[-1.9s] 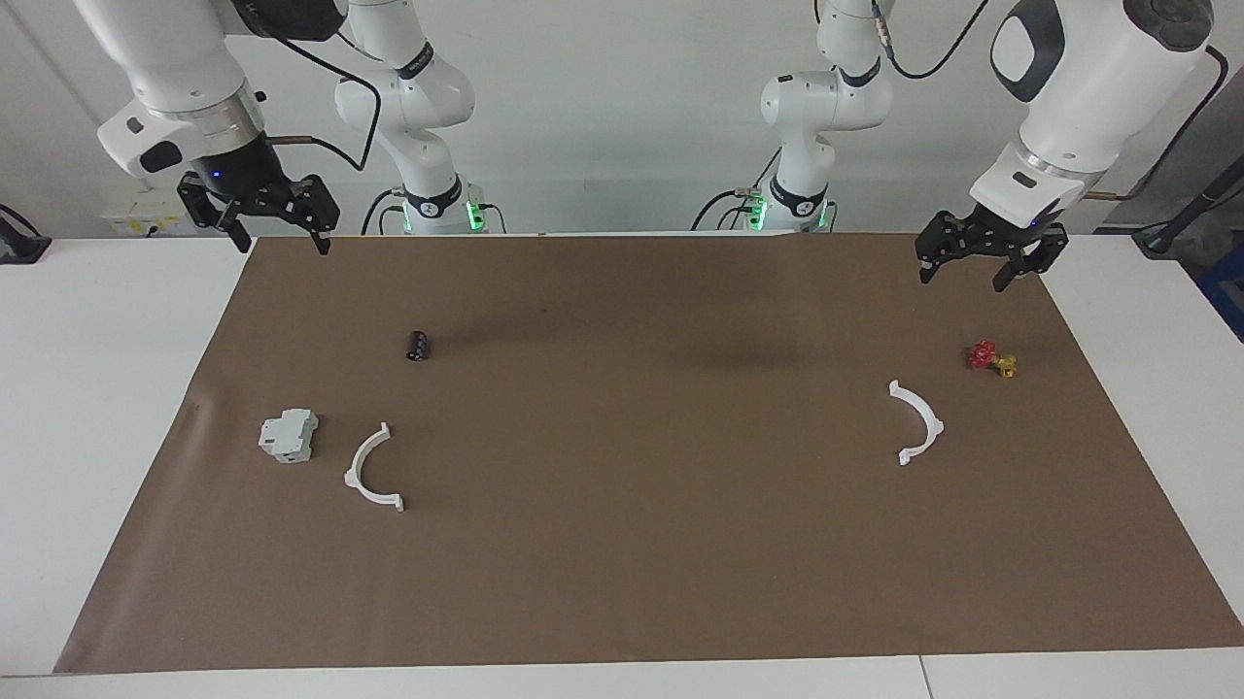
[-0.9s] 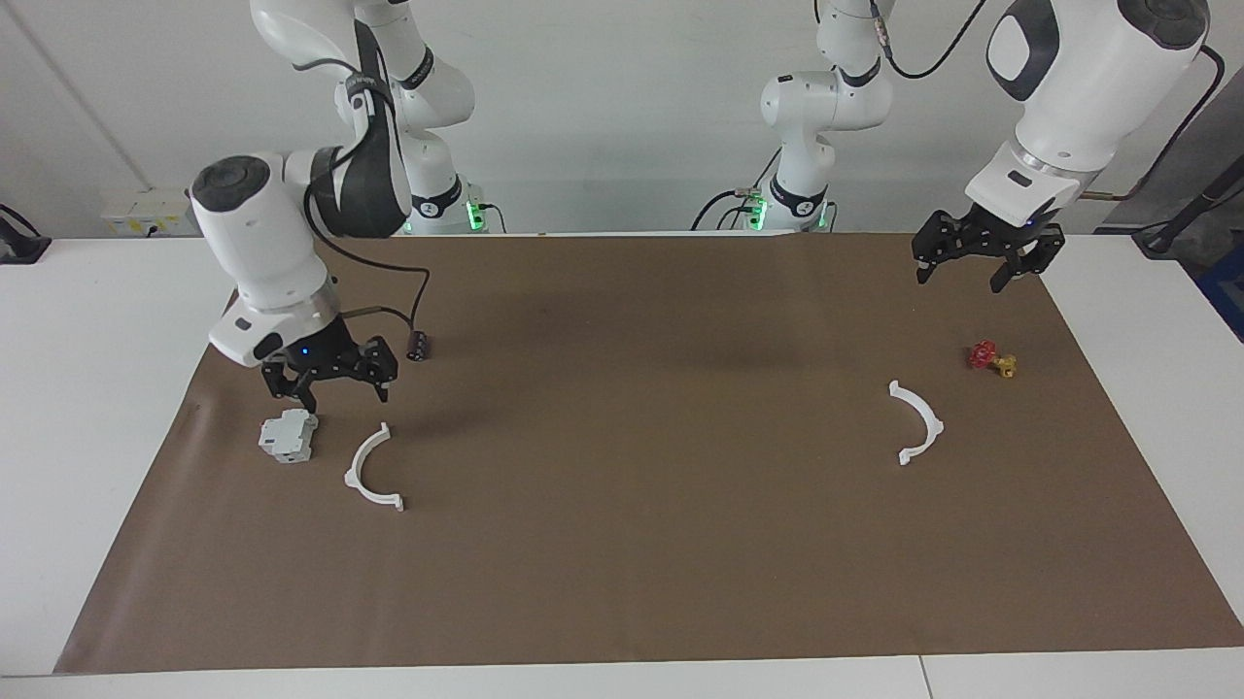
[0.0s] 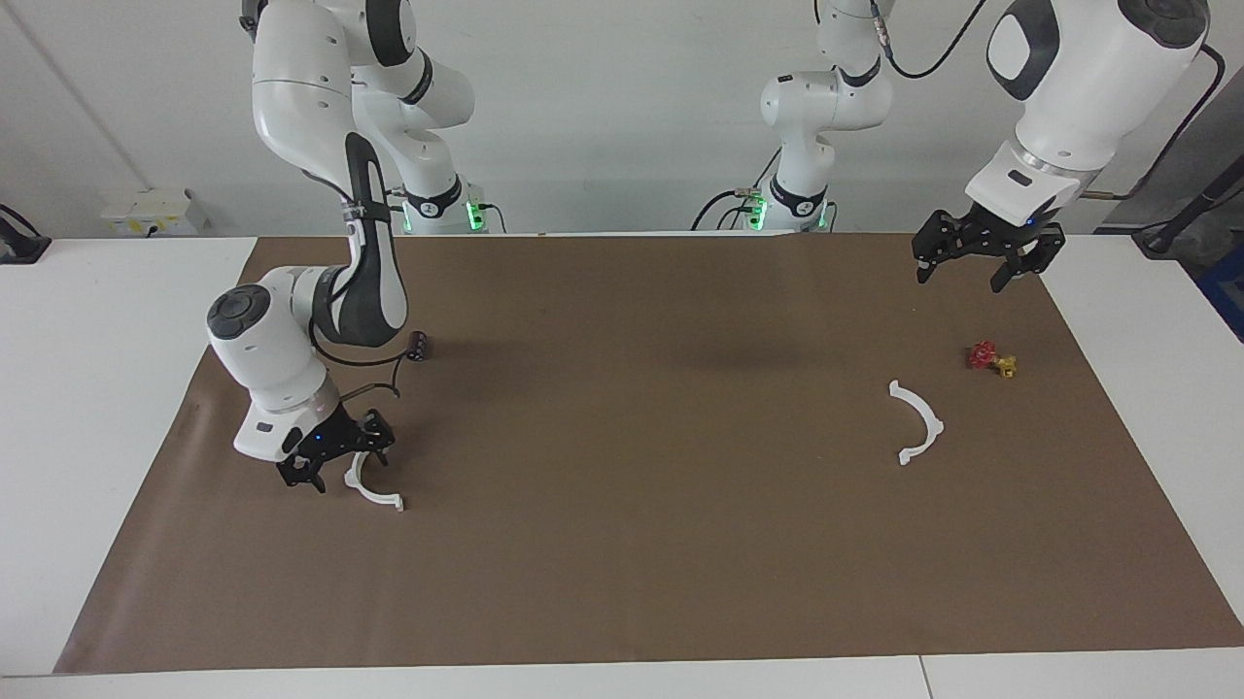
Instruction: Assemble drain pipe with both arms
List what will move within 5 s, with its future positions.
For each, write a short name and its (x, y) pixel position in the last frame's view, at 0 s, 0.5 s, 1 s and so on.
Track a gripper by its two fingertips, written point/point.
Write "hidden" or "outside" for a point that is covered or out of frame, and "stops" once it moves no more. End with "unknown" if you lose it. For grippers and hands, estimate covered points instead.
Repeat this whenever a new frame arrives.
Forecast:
white half-ring pipe clamp: (369, 468) (369, 470) (413, 450) (561, 414) (616, 403) stops
robot's right gripper: (322, 491)/(376, 466) (344, 490)/(359, 483) (387, 470)/(400, 465) (543, 413)/(556, 412) (607, 403)/(618, 402) (600, 409)/(611, 408) (585, 409)/(622, 404) (501, 375)/(563, 377) (362, 323)/(428, 328) (256, 266)/(326, 272) (254, 253)/(325, 259)

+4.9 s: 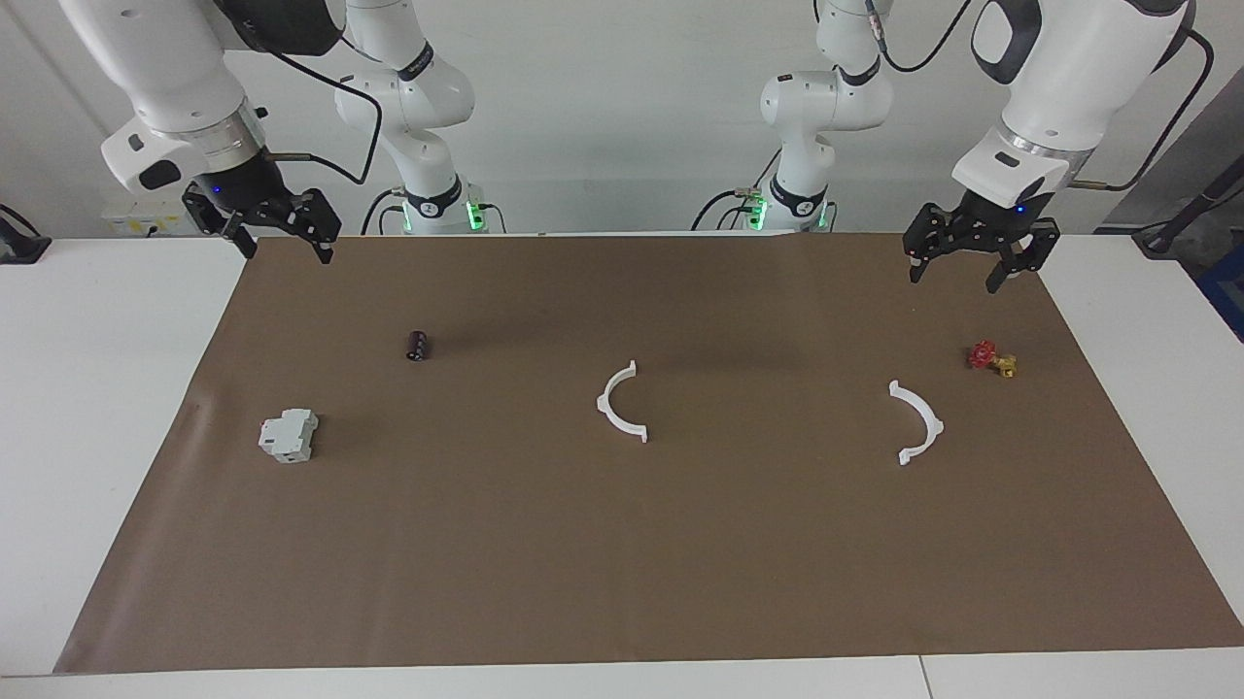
robot's left gripper: (923, 275)/(995, 283) (924, 276)/(997, 284) (930, 277)/(1001, 282) (952, 277)/(1020, 275) (934, 315)/(995, 308) (917, 353)/(974, 343) (978, 395)/(1028, 379) (911, 420)/(955, 401) (930, 417)/(970, 397) (919, 424)/(958, 404) (918, 424)/(957, 404)

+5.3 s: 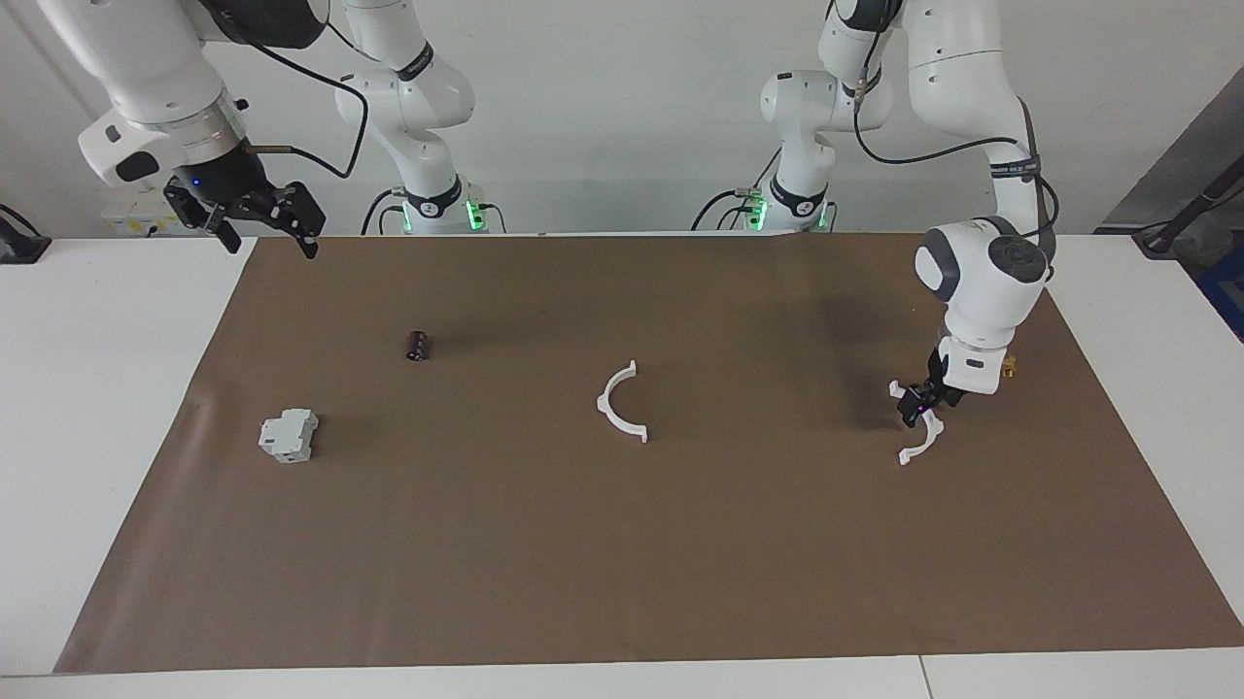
white half-ring pipe clamp: (919, 421) (919, 422) (885, 428) (816, 429) (754, 419) (708, 405) (678, 399) stops
robot's left gripper: (916, 423)/(955, 404) (919, 422)/(935, 414) (908, 421)/(911, 420) (814, 420)/(818, 418) (724, 399)/(727, 396) (699, 393)/(702, 391) (681, 388)/(685, 387) stops

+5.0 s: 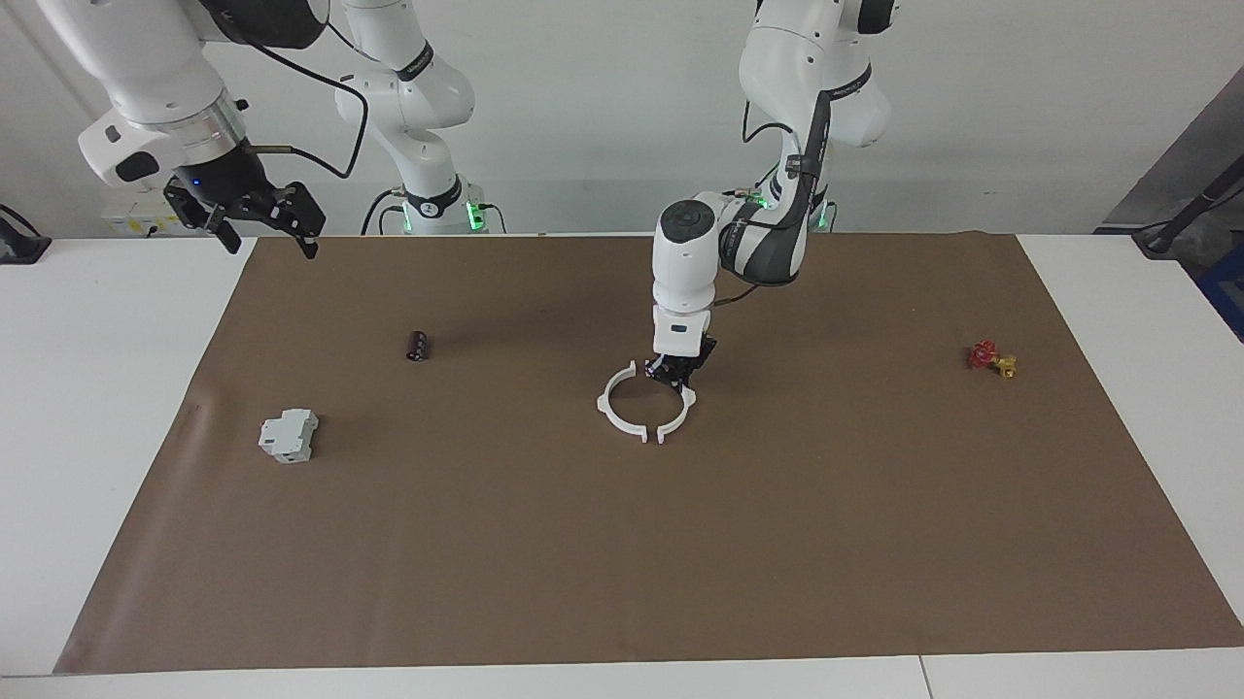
robot's left gripper: (679, 391)/(682, 389) (676, 390)/(679, 388) (671, 390)/(674, 388) (668, 392)/(671, 390) (666, 391)/(669, 389) (661, 394)/(675, 385) (649, 397)/(686, 375) (650, 398)/(689, 373) (685, 394)/(729, 368) (812, 355)/(866, 334) (929, 321)/(992, 313)

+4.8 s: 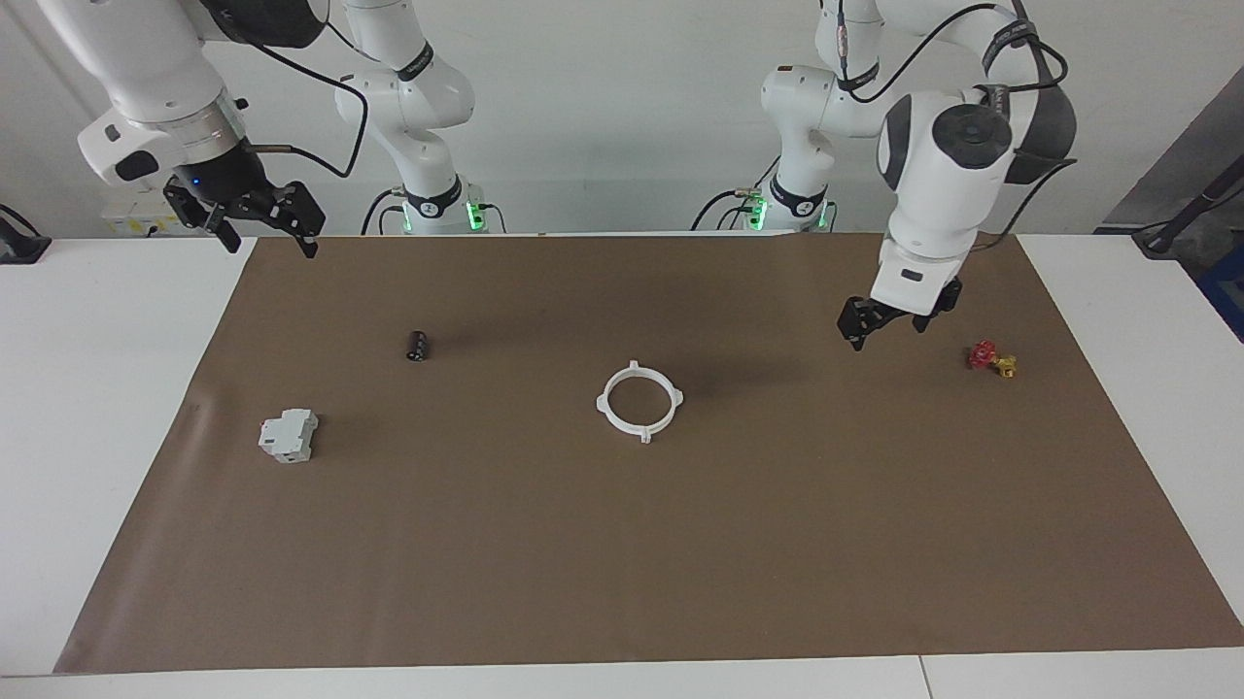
robot's left gripper: (881, 340)/(941, 324) (951, 311)/(1012, 308) (934, 294)/(996, 300) (942, 290)/(1006, 294) (921, 293)/(984, 294) (928, 293)/(992, 294) (932, 292)/(996, 294) (931, 292)/(996, 295) (919, 291)/(984, 295) stops

